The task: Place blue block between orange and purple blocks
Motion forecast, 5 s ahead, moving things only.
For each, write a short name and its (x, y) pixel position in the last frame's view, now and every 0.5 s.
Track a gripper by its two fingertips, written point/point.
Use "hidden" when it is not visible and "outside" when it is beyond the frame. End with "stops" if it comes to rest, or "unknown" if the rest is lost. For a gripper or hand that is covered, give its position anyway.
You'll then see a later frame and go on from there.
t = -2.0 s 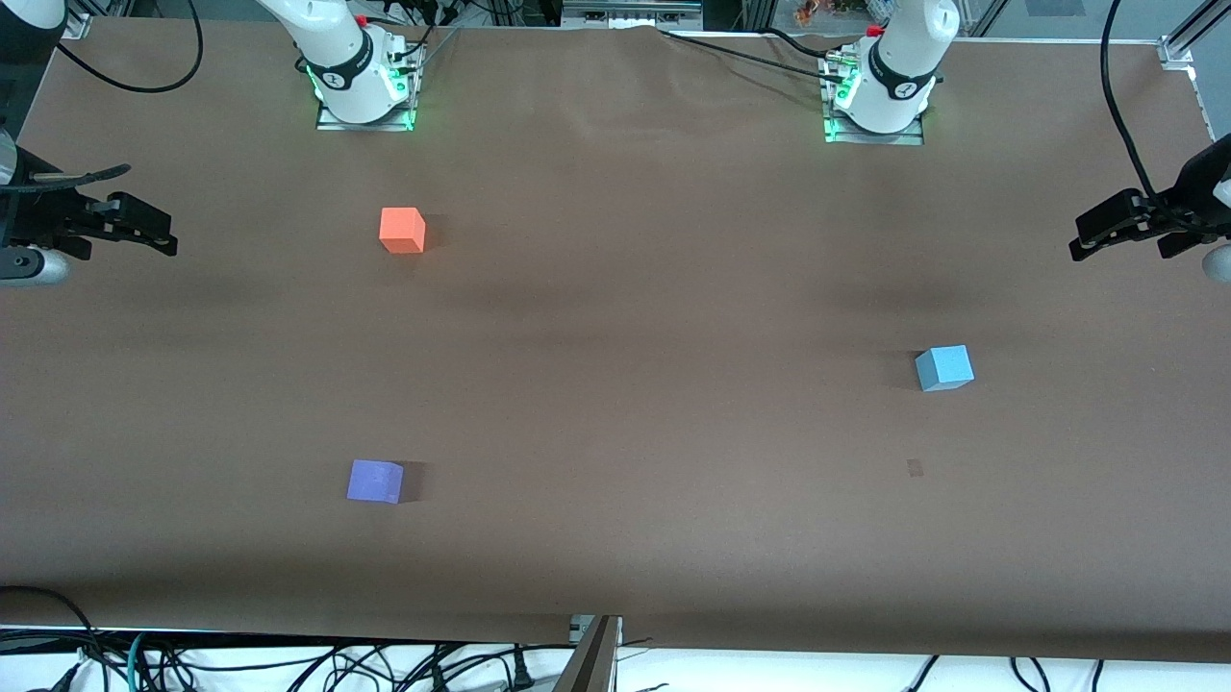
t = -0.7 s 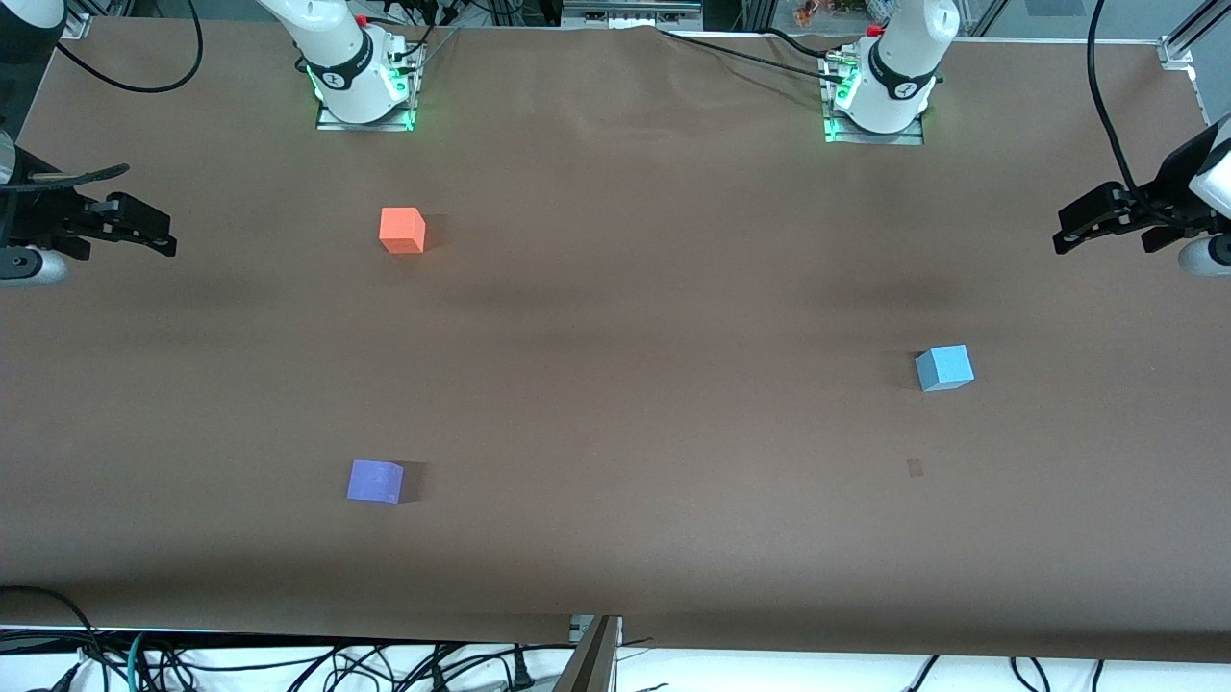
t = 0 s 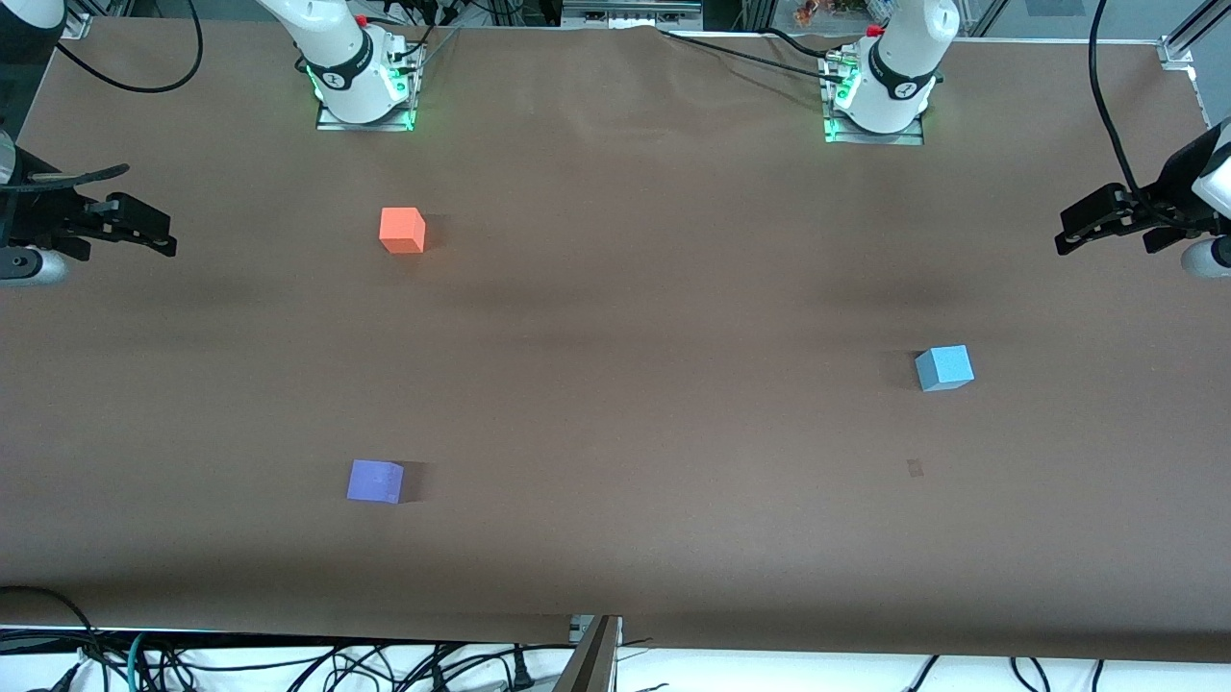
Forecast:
light blue block: (944, 367) (944, 367) (944, 367) (944, 367) (944, 367) (944, 367) (944, 367) (943, 368) (942, 369) (936, 369) (847, 361)
robot's left gripper: (1061, 246)/(1142, 243) (1061, 247)/(1142, 244) (1062, 247)/(1143, 244) (1063, 248)/(1144, 244) (1031, 283)/(1107, 279) (1001, 330)/(1066, 327) (939, 361)/(989, 356) (924, 368)/(973, 364) (922, 374)/(967, 370) (928, 373)/(955, 373) (849, 363)/(879, 366)
robot's right gripper: (92, 253)/(170, 249) (92, 253)/(170, 250) (92, 254)/(170, 250) (93, 254)/(171, 251) (95, 256)/(173, 253) (95, 257)/(173, 253) (95, 258)/(172, 254) (97, 259)/(174, 256) (104, 265)/(180, 261) (130, 281)/(203, 277) (131, 283)/(204, 278)

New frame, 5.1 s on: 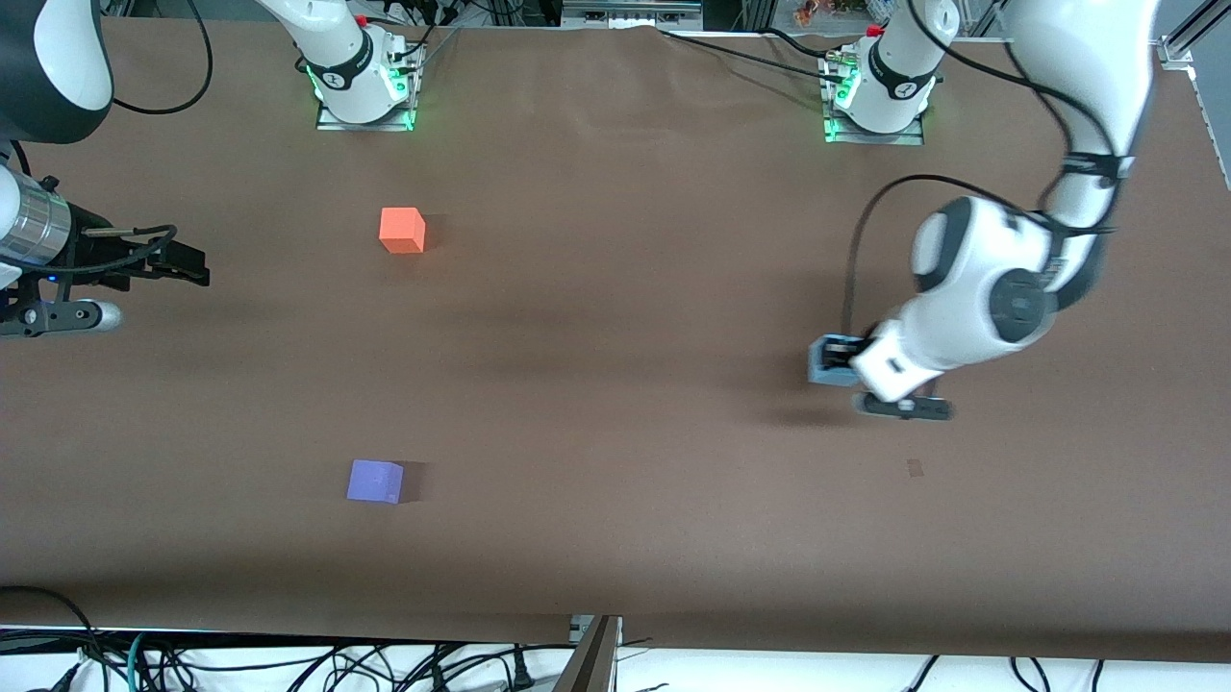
light blue block: (835, 359) (669, 358) hidden (604, 377) stops
robot's left gripper: (827, 363)/(857, 367) (653, 359)/(683, 359) (610, 371)/(639, 369) (587, 372)/(630, 368) (617, 392)/(668, 382) (742, 396)/(796, 379) (850, 321)/(914, 307) (961, 236)/(1030, 224) (993, 260)/(1058, 250) (1042, 260)/(1112, 249) (1020, 262)/(1093, 254)
robot's right gripper: (131, 283)/(204, 278) (143, 285)/(214, 280) (185, 304)/(253, 296) (268, 335)/(330, 320) (319, 352)/(379, 338) (422, 358)/(482, 354) (511, 363)/(567, 362) (552, 367)/(605, 366) (569, 364)/(620, 364) (578, 360)/(629, 358) (583, 357)/(633, 355)

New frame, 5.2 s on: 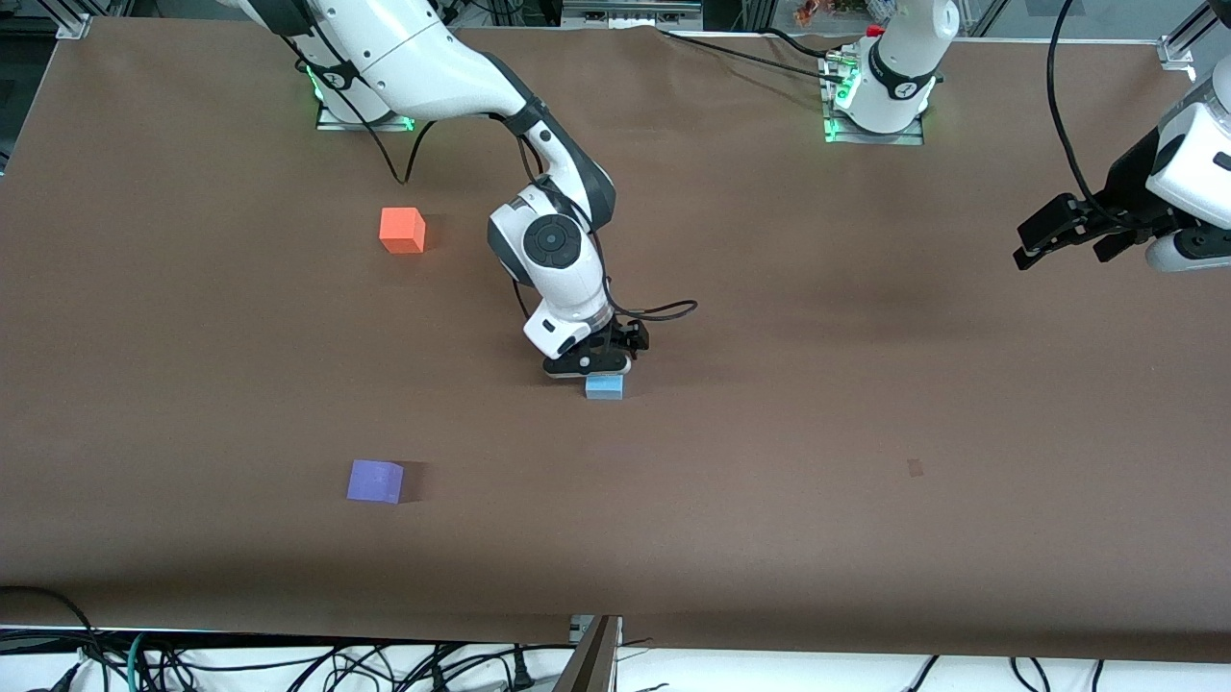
light blue block: (604, 377) (602, 386) (570, 407) (500, 413) (425, 392) (381, 372) (386, 359) stops
robot's right gripper: (582, 358)/(632, 355) (590, 365)/(620, 364) (563, 390)/(589, 390) (478, 401)/(506, 402) (371, 377)/(398, 376) (365, 355)/(390, 352) (370, 344)/(394, 340) (354, 348)/(401, 340) (317, 349)/(375, 338) (254, 334)/(319, 323) (184, 317)/(259, 307)

